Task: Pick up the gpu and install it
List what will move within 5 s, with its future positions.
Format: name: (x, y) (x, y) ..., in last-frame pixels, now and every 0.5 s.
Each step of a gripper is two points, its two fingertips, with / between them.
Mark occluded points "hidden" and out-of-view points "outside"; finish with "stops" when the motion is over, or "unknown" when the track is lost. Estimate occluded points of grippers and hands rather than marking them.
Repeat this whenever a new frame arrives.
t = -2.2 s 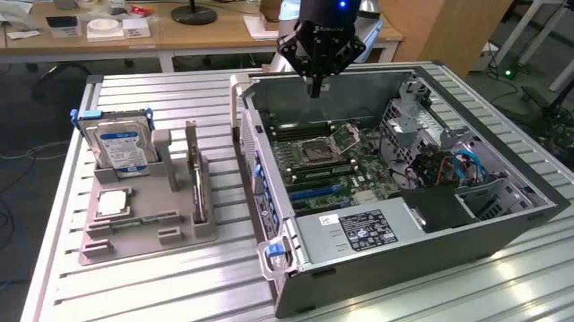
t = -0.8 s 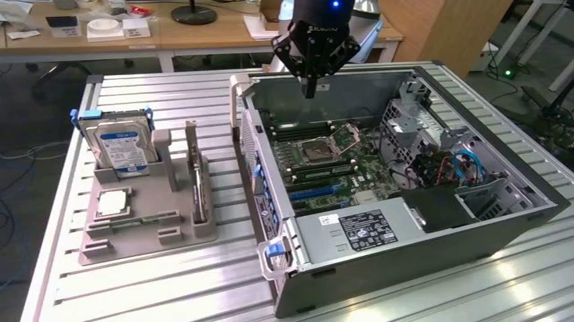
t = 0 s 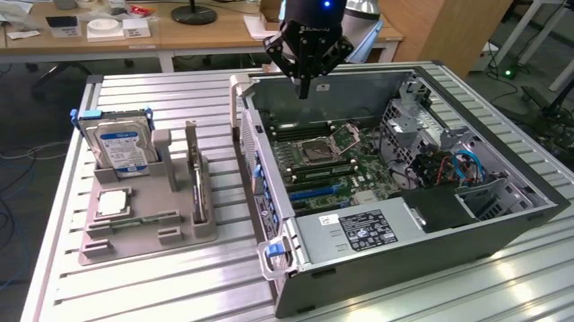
gripper: (300, 96)/(300, 96) (295, 96)/(294, 96) (290, 97)/(290, 97) (287, 97)/(287, 97) (283, 98)/(283, 98) (280, 98)/(280, 98) (277, 98)/(277, 98) (275, 99)/(274, 99) (272, 99)/(271, 99) (269, 99)/(268, 99) (266, 100)/(265, 100)

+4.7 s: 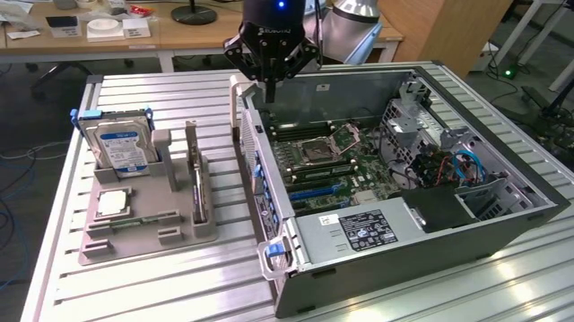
gripper: (268, 100)/(267, 100) (264, 100)/(264, 100) (261, 100)/(260, 100) (257, 101)/(257, 101) (254, 101)/(253, 101) (251, 102)/(250, 102) (247, 102)/(247, 102) (243, 103)/(243, 103) (240, 103)/(239, 103) (236, 104)/(235, 104) (232, 104)/(232, 104)

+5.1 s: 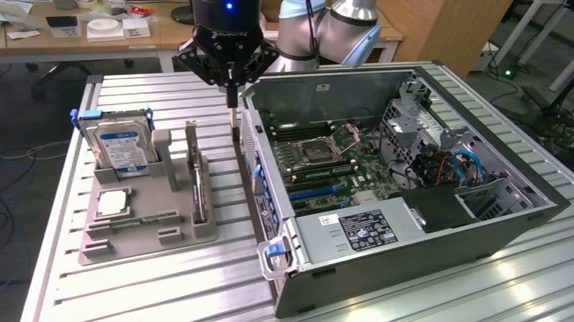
gripper: (231, 104)/(231, 105) (227, 105)/(227, 105) (224, 106)/(223, 106) (220, 106)/(219, 106) (216, 107)/(215, 107) (212, 107)/(212, 107) (208, 108)/(208, 108) (204, 108)/(204, 108) (200, 109)/(199, 109) (196, 109)/(195, 109) (191, 110)/(191, 110)

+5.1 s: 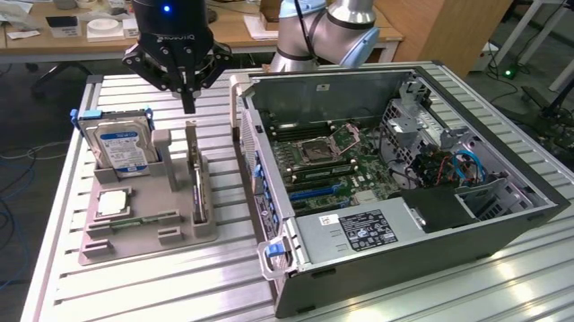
gripper: (190, 110)/(190, 110) (185, 111)/(185, 111) (184, 111)/(184, 111) (184, 111)/(184, 111) (184, 111)/(184, 111) (191, 111)/(177, 111) (197, 110)/(170, 111) (199, 109)/(167, 111) (199, 110)/(167, 112) (202, 113)/(164, 116) (202, 115)/(164, 119)

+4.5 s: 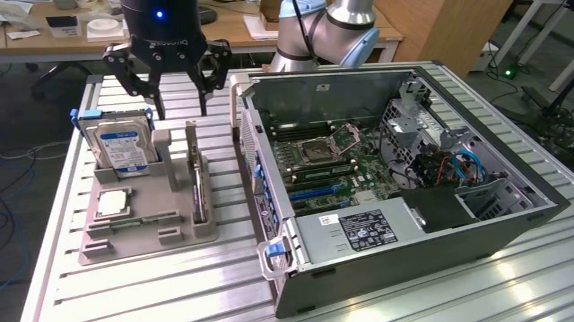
gripper: (202, 113)/(164, 116) (202, 115)/(164, 119) (203, 119)/(165, 123) (203, 124)/(166, 127) (204, 129)/(168, 132) (204, 133)/(169, 137) (205, 138)/(170, 142) (206, 142)/(171, 146) (206, 146)/(171, 150) (206, 150)/(172, 154) (207, 153)/(173, 157)

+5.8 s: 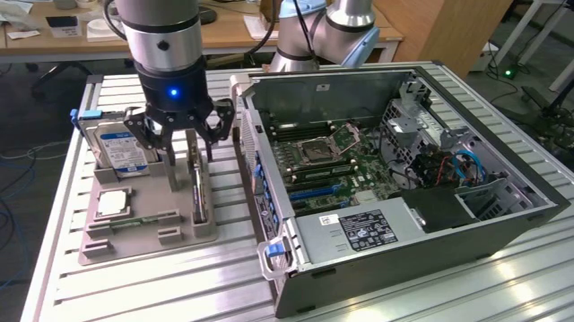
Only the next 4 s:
gripper: (208, 158)/(174, 162) (208, 161)/(175, 165) (209, 164)/(176, 168) (209, 167)/(177, 171) (210, 170)/(178, 175) (210, 173)/(178, 178) (211, 176)/(179, 180) (211, 179)/(180, 183) (212, 182)/(181, 186)

